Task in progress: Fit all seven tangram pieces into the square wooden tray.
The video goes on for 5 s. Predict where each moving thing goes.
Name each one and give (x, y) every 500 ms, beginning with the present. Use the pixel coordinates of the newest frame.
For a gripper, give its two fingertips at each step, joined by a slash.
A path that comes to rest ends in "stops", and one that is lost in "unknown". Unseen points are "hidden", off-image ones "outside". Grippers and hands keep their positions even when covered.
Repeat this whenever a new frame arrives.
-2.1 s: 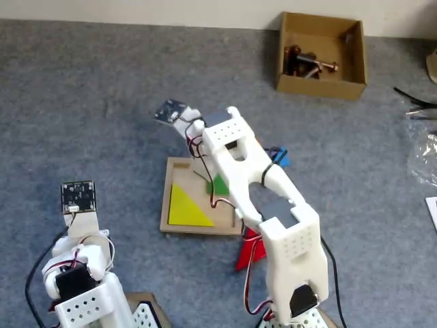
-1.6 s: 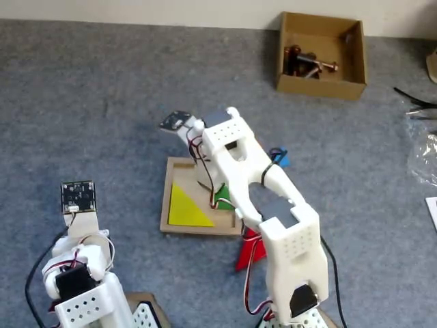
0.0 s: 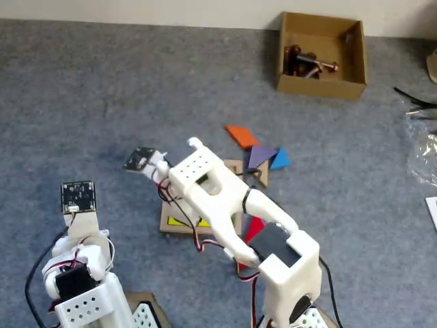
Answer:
large yellow triangle: (186, 210) (190, 204) (196, 197) stops
green square: (223, 198) (221, 203) (221, 205) (221, 205) (221, 205) (221, 205) (221, 206) (224, 217) stops
right gripper: (194, 226)/(200, 219) (186, 230)/(193, 224) (187, 215)/(193, 209) (199, 203)/(205, 197) (210, 191)/(217, 186) (220, 184)/(227, 178) (225, 194)/(231, 189) (231, 207)/(238, 202) (219, 202)/(226, 196) (210, 204)/(216, 199) (204, 208)/(211, 203)

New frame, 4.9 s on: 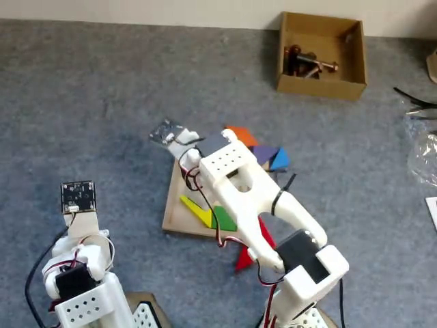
right gripper: (207, 208)/(214, 203) (194, 208)/(201, 203) (186, 192)/(207, 184) (185, 201)/(210, 191) (184, 209)/(212, 197) (182, 214)/(211, 200) (181, 209)/(211, 197) (180, 203)/(212, 193) stops

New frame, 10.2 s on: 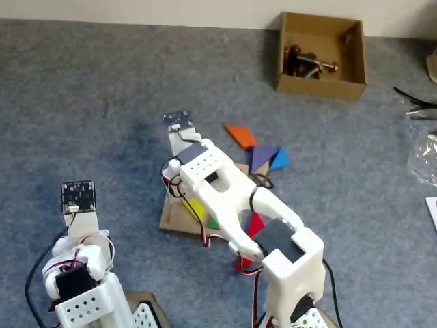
square wooden tray: (206, 197) (206, 197) (205, 196) (205, 196) (204, 195) (204, 195) (204, 196) (204, 196) (211, 204) (213, 206) (214, 206)
large yellow triangle: (197, 196) (197, 195) (196, 195) (195, 194) (193, 193) (192, 193) (194, 195) (195, 198) (203, 206) (204, 210) (206, 218)
green square: (221, 218) (221, 216) (221, 216) (221, 215) (221, 215) (221, 215) (221, 215) (222, 216) (232, 222) (235, 222) (235, 211)
large red triangle: (255, 245) (255, 245) (255, 245) (255, 245) (255, 245) (255, 245) (255, 245) (255, 245) (264, 246) stops
right gripper: (180, 201)/(214, 193) (180, 199)/(214, 191) (179, 196)/(213, 187) (178, 193)/(212, 184) (175, 189)/(210, 180) (169, 189)/(206, 187) (166, 191)/(204, 193) (167, 196)/(205, 200) (174, 207)/(212, 205) (179, 211)/(216, 204) (185, 212)/(220, 202)

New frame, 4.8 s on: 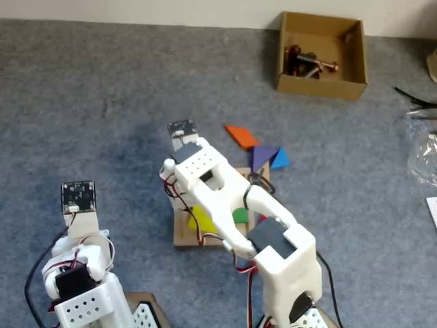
large yellow triangle: (204, 217) (208, 221) (210, 223) (210, 223) (210, 223) (208, 221) (203, 217) (200, 213) stops
right gripper: (184, 210)/(219, 202) (188, 214)/(221, 202) (190, 221)/(222, 206) (191, 230)/(222, 214) (192, 235)/(223, 219) (188, 234)/(218, 219) (184, 231)/(213, 214) (178, 225)/(208, 207) (181, 231)/(211, 213) (184, 237)/(213, 218) (181, 234)/(210, 216)

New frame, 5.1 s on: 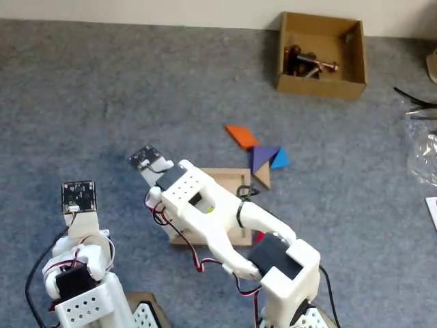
square wooden tray: (211, 206) (210, 206) (210, 206) (206, 207) (203, 207) (199, 207) (191, 200) (188, 197) stops
large yellow triangle: (198, 211) (199, 212) (200, 212) (198, 209) (196, 206) (194, 203) (181, 187) (174, 178) (171, 176) (160, 176) (156, 176)
green square: (231, 206) (231, 206) (231, 206) (227, 208) (223, 209) (220, 210) (211, 208) (208, 206) stops
right gripper: (180, 233)/(210, 215) (182, 233)/(212, 215) (184, 230)/(213, 211) (186, 227)/(213, 209) (187, 224)/(214, 207) (188, 221)/(214, 204) (182, 205)/(207, 188) (173, 188)/(197, 172) (165, 177)/(189, 161) (153, 189)/(176, 172) (167, 195)/(190, 178)

